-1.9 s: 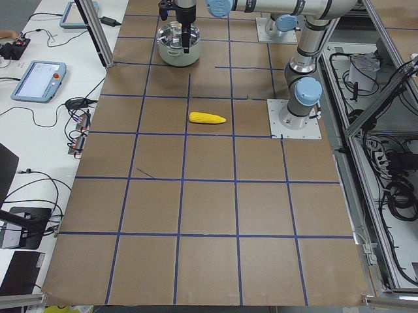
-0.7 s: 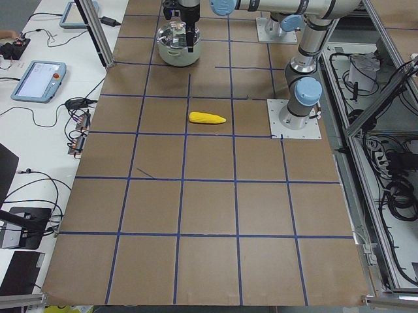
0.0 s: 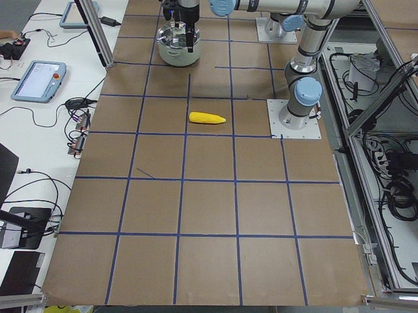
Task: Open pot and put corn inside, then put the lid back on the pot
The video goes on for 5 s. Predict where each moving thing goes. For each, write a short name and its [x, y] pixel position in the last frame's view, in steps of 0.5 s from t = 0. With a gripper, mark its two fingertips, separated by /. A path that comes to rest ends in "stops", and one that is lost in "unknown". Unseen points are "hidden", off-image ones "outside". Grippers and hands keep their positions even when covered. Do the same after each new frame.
glass pot lid: [178, 33] [178, 33] [178, 33] [179, 32] [182, 24] [191, 12] [200, 7] [202, 7] stops
robot's left gripper: [191, 53]/[191, 40] [191, 53]/[191, 40] [191, 53]/[192, 40] [191, 53]/[192, 40] [191, 52]/[192, 39] [193, 52]/[193, 39] [194, 55]/[195, 42] [193, 58]/[194, 45] [195, 74]/[195, 60] [196, 109]/[198, 95] [198, 124]/[200, 110]
robot's right gripper: [178, 28]/[177, 20] [179, 32]/[177, 23] [180, 32]/[178, 25] [180, 32]/[179, 26] [182, 24]/[181, 19] [194, 5]/[192, 0] [205, 2]/outside stops

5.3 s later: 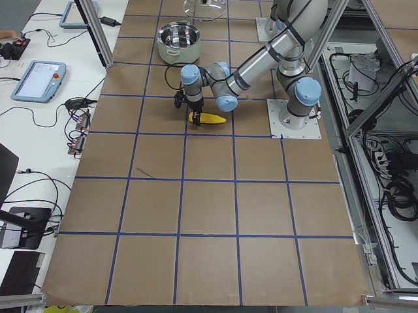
yellow corn cob: [206, 118] [203, 111] [192, 82] [180, 51] [176, 40] [176, 36] [177, 39] stops
glass pot lid: [205, 7] [205, 7] hidden hidden hidden [204, 8] [202, 8] [198, 9] [187, 12] [182, 19] [179, 25]
robot's left gripper: [199, 125]/[200, 113] [197, 117]/[197, 110] [184, 88]/[185, 84] [173, 54]/[173, 50] [167, 37]/[168, 33] [168, 39]/[169, 35] [168, 43]/[171, 34] [163, 42]/[166, 31] [162, 52]/[165, 40] [178, 57]/[181, 45] [191, 55]/[193, 43]
robot's right gripper: [206, 4]/outside [206, 4]/outside [206, 4]/outside [206, 4]/outside [206, 4]/outside [206, 4]/outside [206, 4]/outside [206, 4]/outside [204, 3]/outside [192, 9]/[191, 5] [180, 23]/[178, 18]

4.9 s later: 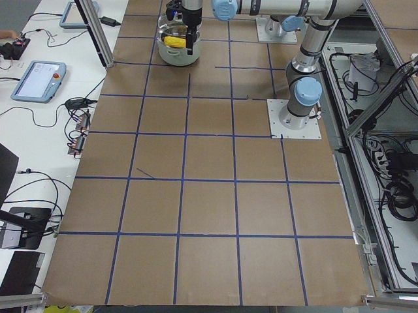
glass pot lid: [179, 24] [178, 28] [178, 31] stops
robot's right gripper: [181, 20]/[180, 15] [179, 28]/[178, 23] [179, 30]/[178, 26] [181, 31]/[179, 26] [181, 31]/[180, 26] [181, 31]/[180, 26] [181, 32]/[180, 27] [181, 31]/[179, 26] [181, 30]/[178, 21] stops

